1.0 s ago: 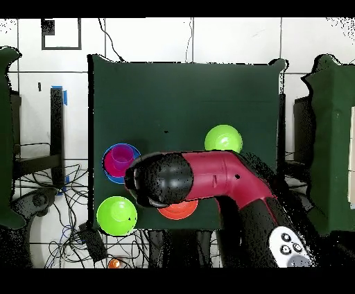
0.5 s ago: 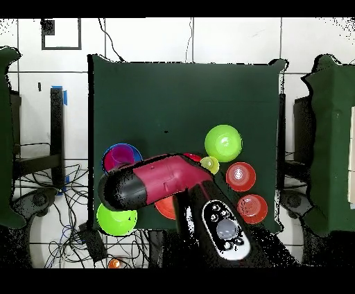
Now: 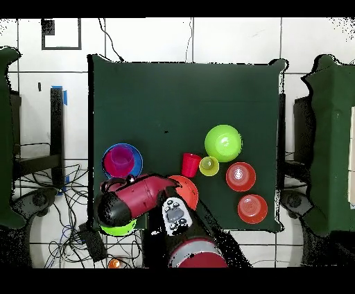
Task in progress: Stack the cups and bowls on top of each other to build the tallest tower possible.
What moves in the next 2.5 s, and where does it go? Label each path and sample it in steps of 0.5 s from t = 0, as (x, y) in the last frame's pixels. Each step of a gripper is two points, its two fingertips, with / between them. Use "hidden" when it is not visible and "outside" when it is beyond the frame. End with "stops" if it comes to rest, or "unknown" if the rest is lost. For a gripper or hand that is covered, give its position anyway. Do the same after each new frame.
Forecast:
gripper: (118, 181)/(129, 179) (132, 194)/(142, 192) (142, 196)/(152, 194) (146, 192)/(152, 191) (149, 187)/(149, 187) (149, 184)/(149, 184)

